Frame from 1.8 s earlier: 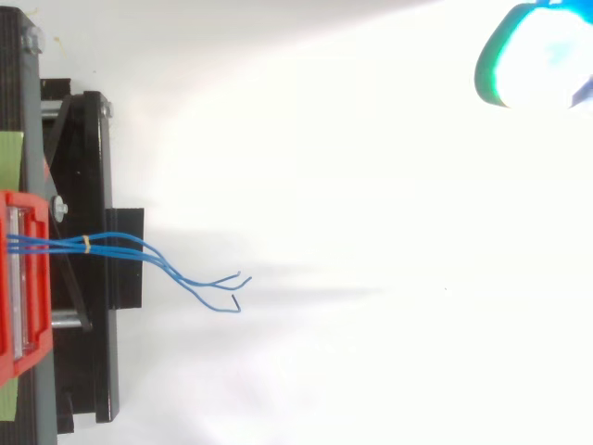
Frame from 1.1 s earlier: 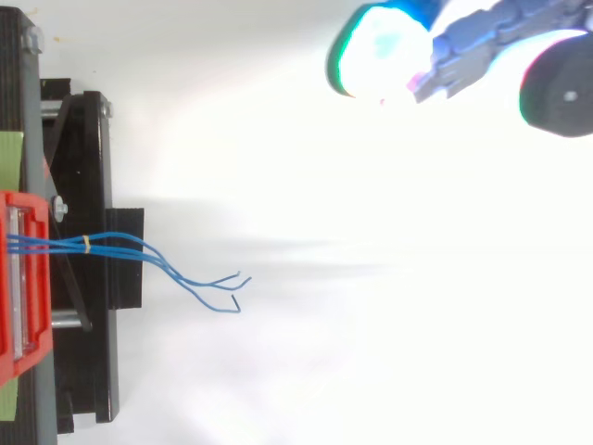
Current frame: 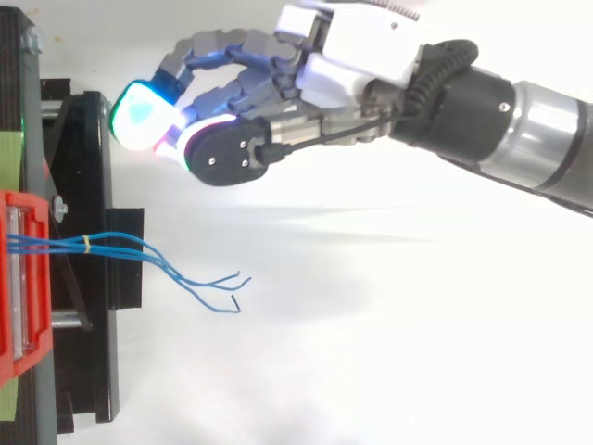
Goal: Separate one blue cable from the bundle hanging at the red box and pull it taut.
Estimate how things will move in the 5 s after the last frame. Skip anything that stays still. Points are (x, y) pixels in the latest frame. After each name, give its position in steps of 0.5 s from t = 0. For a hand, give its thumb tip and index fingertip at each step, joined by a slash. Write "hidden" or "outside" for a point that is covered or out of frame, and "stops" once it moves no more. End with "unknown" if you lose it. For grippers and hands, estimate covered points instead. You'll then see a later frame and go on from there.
blue cable: (135, 239) (135, 239) (135, 239) (135, 239) (135, 239) (139, 245) (143, 254) (142, 272) (153, 278) (176, 266) (201, 248)
blue cable: (129, 252) (129, 252) (129, 252) (129, 252) (129, 252) (131, 255) (133, 260) (133, 274) (146, 281) (171, 271) (198, 255)
blue cable with hooked end: (142, 259) (142, 259) (142, 259) (142, 259) (142, 259) (143, 262) (143, 268) (142, 284) (155, 290) (178, 279) (203, 263)
five-fingered robot hand: (183, 156)/(130, 139) (170, 191)/(118, 173) (170, 261)/(114, 243) (170, 268)/(114, 250) (170, 269)/(115, 250) (173, 279)/(117, 259) (173, 292)/(117, 270) (164, 314)/(107, 288) (160, 320)/(117, 298) (168, 312)/(137, 292) (176, 290)/(150, 276)

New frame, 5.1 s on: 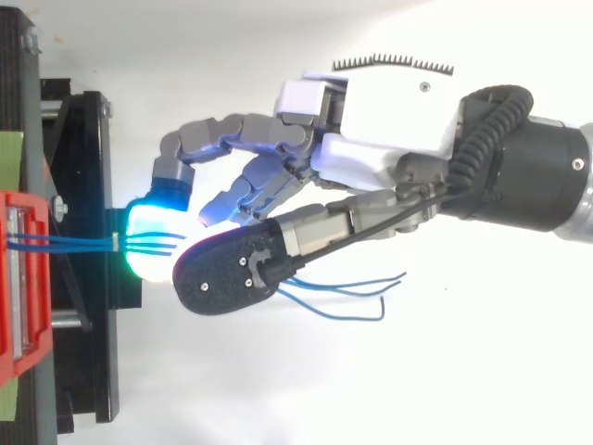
blue cable: (206, 244) (203, 237) (205, 238) (208, 249) (198, 251) (203, 255) (215, 242) (206, 225) (208, 226) (209, 227) (197, 232)
blue cable: (203, 252) (199, 248) (201, 248) (204, 261) (202, 272) (199, 287) (202, 284) (180, 266) (152, 269) (125, 271) (130, 271)
blue cable with hooked end: (208, 261) (208, 257) (210, 259) (215, 272) (223, 285) (219, 305) (217, 298) (200, 282) (159, 279) (119, 275) (127, 275)
five-fingered robot hand: (177, 285)/(151, 273) (169, 268)/(152, 270) (170, 269)/(154, 271) (175, 275)/(156, 279) (176, 293)/(163, 288) (186, 315)/(167, 292) (183, 307)/(161, 284) (170, 279)/(154, 273) (170, 264)/(157, 275) (170, 249)/(161, 276) (163, 250)/(163, 278)

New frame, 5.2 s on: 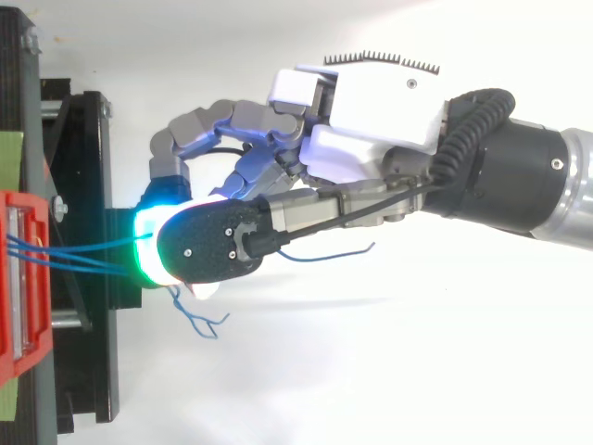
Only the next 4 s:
blue cable: (192, 234) (205, 235) (199, 239) (194, 241) (194, 238) (197, 235) stops
five-fingered robot hand: (159, 250)/(163, 279) (158, 210)/(165, 282) (155, 240)/(166, 283) (155, 248)/(168, 283) (159, 244)/(170, 278) (164, 244)/(173, 274) stops

